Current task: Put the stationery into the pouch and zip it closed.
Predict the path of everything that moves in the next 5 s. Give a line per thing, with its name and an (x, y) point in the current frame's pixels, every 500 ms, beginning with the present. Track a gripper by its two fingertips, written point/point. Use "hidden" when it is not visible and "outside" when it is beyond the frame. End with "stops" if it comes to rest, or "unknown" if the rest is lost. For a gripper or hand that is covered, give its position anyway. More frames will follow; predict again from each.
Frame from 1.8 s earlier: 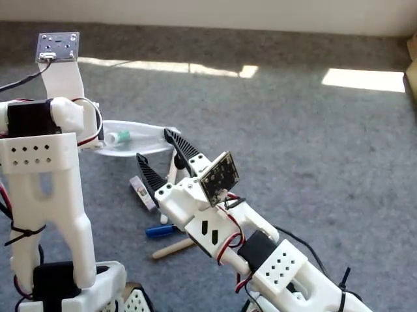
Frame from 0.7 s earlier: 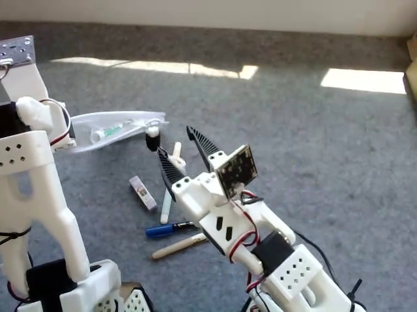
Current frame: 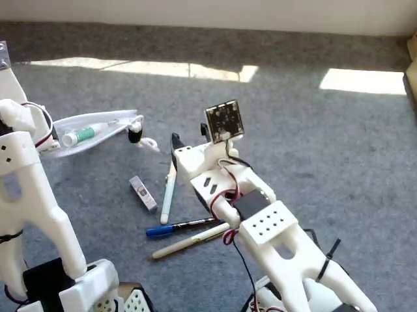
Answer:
translucent zip pouch: (92, 133) (87, 133) (86, 133) (86, 133) (86, 133) (86, 133) (85, 133) (97, 134) (120, 132) (154, 139) (154, 140)
green and white glue stick: (85, 135) (80, 135) (79, 135) (79, 135) (79, 135) (79, 135) (78, 135) (86, 133) (100, 131) (132, 135) (132, 136)
light blue and white pen: (171, 183) (171, 183) (171, 183) (171, 183) (173, 184) (177, 187) (186, 193) (188, 182) (200, 161) (215, 150) (222, 139)
blue and black marker: (188, 226) (188, 226) (188, 226) (188, 226) (188, 227) (188, 229) (193, 240) (196, 246) stops
beige pen: (193, 240) (193, 240) (193, 240) (193, 240) (193, 240) (193, 240) (196, 247) (199, 255) stops
left gripper: (48, 154)/(46, 148) (43, 156)/(41, 150) (42, 157)/(40, 151) (42, 157)/(40, 151) (42, 157)/(40, 151) (42, 157)/(40, 151) (41, 157)/(39, 151) (57, 153)/(55, 147) (81, 150)/(80, 144) (111, 150)/(111, 144) (111, 151)/(112, 145)
right gripper: (174, 134)/(203, 124) (172, 148)/(201, 139) (169, 156)/(197, 148) (170, 163)/(196, 156) (173, 165)/(194, 159) (175, 165)/(192, 161) (177, 166)/(186, 163) (179, 153)/(187, 151) (195, 131)/(204, 129) (212, 117)/(221, 117) (222, 103)/(233, 104)

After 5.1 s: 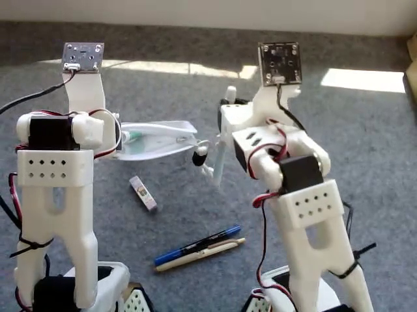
light blue and white pen: (223, 136) (234, 135) (227, 159) (194, 143) (182, 132) (180, 133) (167, 142) (154, 151) (151, 153) (148, 144) (145, 140)
right gripper: (223, 101)/(236, 101) (243, 102)/(257, 104) (235, 136)/(253, 141) (204, 128)/(223, 130) (194, 124)/(212, 124) (186, 129)/(203, 126) (172, 143)/(186, 138) (158, 158)/(169, 149) (155, 161)/(165, 151) (158, 163)/(170, 150) (161, 165)/(173, 152)

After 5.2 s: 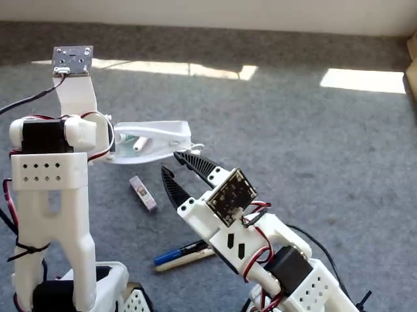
translucent zip pouch: (147, 142) (136, 138) (133, 137) (121, 135) (113, 134) stops
green and white glue stick: (128, 137) (119, 135) (115, 134) (103, 133) (95, 132) stops
light blue and white pen: (144, 139) (136, 136) (133, 135) (121, 131) (111, 129) stops
left gripper: (105, 155)/(105, 149) (90, 154)/(89, 148) (88, 154)/(88, 148) (78, 154)/(77, 148) (71, 153)/(70, 148) stops
right gripper: (162, 166)/(174, 153) (147, 184)/(158, 170) (137, 206)/(147, 191) (131, 213)/(142, 197) (131, 211)/(144, 194) (136, 208)/(150, 193) (142, 206)/(156, 193) (146, 206)/(159, 195) (150, 207)/(161, 197) (154, 208)/(163, 199) (153, 211)/(163, 202)

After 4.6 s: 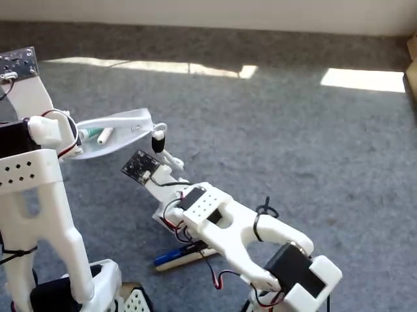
translucent zip pouch: (113, 134) (113, 134) (114, 134) (114, 133) (117, 133) (127, 132) (148, 134) (163, 138) stops
green and white glue stick: (94, 133) (94, 133) (94, 132) (94, 132) (96, 131) (104, 129) (123, 130) (138, 133) stops
light blue and white pen: (109, 131) (109, 131) (110, 130) (110, 130) (111, 129) (119, 128) (138, 131) (153, 135) (153, 136) stops
small lilac rectangular eraser: hidden hidden hidden hidden (147, 197) (147, 182) (156, 162) (163, 152) (162, 146) (160, 136) (154, 132)
left gripper: (72, 155)/(70, 149) (72, 155)/(70, 149) (72, 155)/(71, 149) (73, 154)/(71, 148) (76, 153)/(75, 147) (87, 150)/(87, 144) (107, 149)/(107, 143) (119, 150)/(120, 144) stops
right gripper: (154, 208)/(164, 199) (153, 212)/(163, 202) (149, 211)/(159, 200) (143, 206)/(152, 195) (136, 199)/(147, 187) (135, 183)/(147, 169) (144, 162)/(158, 148) (151, 153)/(166, 140) (150, 146)/(165, 134) (152, 136)/(166, 124) (154, 136)/(168, 122)

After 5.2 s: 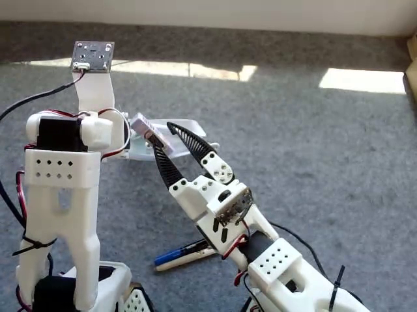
translucent zip pouch: (163, 140) (163, 140) (164, 138) (162, 139) (162, 139) (162, 140) (162, 139) (150, 132) (137, 125) (121, 124) (118, 124)
green and white glue stick: (138, 134) (138, 134) (139, 133) (139, 134) hidden hidden hidden hidden (120, 129) (104, 130) (101, 131)
light blue and white pen: (152, 138) (152, 139) (154, 136) (152, 136) (149, 135) (145, 133) (145, 133) (138, 133) (128, 132) (113, 131) (109, 131)
left gripper: (119, 151)/(120, 145) (119, 151)/(120, 145) (121, 150)/(121, 144) (119, 150)/(119, 144) (118, 150)/(119, 144) (119, 150)/(120, 144) (118, 150)/(119, 144) (108, 144)/(108, 138) (95, 139)/(95, 133) (80, 139)/(79, 134) (77, 140)/(76, 134)
right gripper: (153, 138)/(167, 123) (161, 146)/(166, 144) (159, 148)/(163, 146) (165, 138)/(169, 136) (169, 136)/(172, 134) (170, 141)/(174, 139) (187, 163)/(191, 160) (191, 208)/(196, 204) (185, 243)/(190, 238) (176, 258)/(181, 246) (176, 262)/(180, 245)

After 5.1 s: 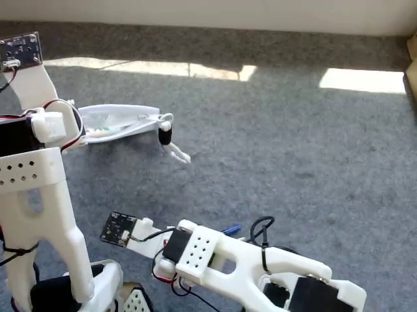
blue and black marker: (197, 246) (201, 241) (202, 233) (203, 223) (203, 213) (196, 199) (185, 167) (162, 138) (135, 111) (121, 96) (117, 91)
beige pen: (200, 255) (207, 256) (209, 257) (209, 259) stops
right gripper: (176, 262)/(180, 245) (179, 252)/(182, 240) (180, 238)/(183, 229) (179, 222)/(184, 212) (178, 205)/(184, 196) (175, 191)/(182, 181) (165, 157)/(176, 150) (143, 128)/(157, 120) (119, 101)/(135, 92) (107, 86)/(123, 78) (104, 81)/(119, 73)

